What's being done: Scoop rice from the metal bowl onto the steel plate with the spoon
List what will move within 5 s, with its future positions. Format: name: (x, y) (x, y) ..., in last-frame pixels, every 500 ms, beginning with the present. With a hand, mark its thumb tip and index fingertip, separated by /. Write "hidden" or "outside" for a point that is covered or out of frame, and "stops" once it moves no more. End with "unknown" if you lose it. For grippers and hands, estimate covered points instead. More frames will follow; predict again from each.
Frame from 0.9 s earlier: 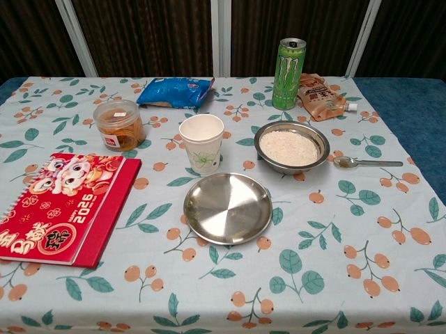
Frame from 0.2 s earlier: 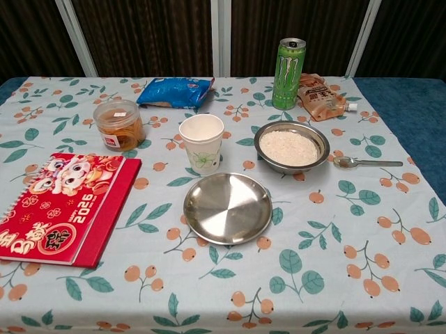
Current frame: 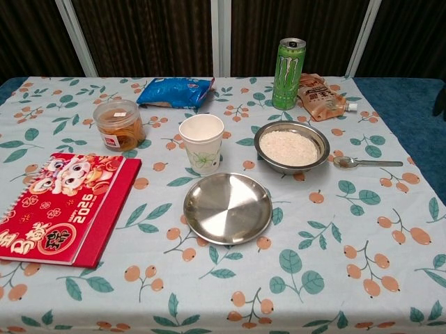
clear plastic spoon: (367, 163) (367, 163) (367, 163) (367, 163) (367, 164) (369, 156) (372, 128) (326, 136) (308, 138) (323, 123) (300, 96)
right robot hand: (445, 132)/(436, 113) (389, 160)/(378, 144) (376, 170)/(367, 156) (379, 169)/(373, 159) (380, 169)/(376, 161) (383, 160)/(379, 153) (390, 129)/(385, 123) (345, 132)/(338, 127) (326, 133)/(319, 129) (342, 120)/(335, 115) (319, 96)/(313, 90)

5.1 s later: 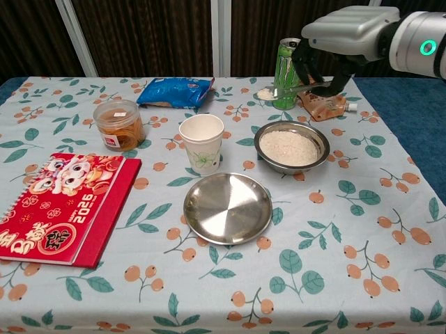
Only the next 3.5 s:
clear plastic spoon: (293, 90) (233, 104) (215, 108) (203, 100) (213, 86) (244, 114) (247, 171) (240, 207)
right robot hand: (312, 90)/(307, 84) (254, 99)/(248, 93) (233, 96)/(226, 93) (216, 87)/(207, 85) (225, 75)/(216, 73) (261, 110)/(254, 103) (267, 167)/(260, 159) (260, 194)/(239, 180)

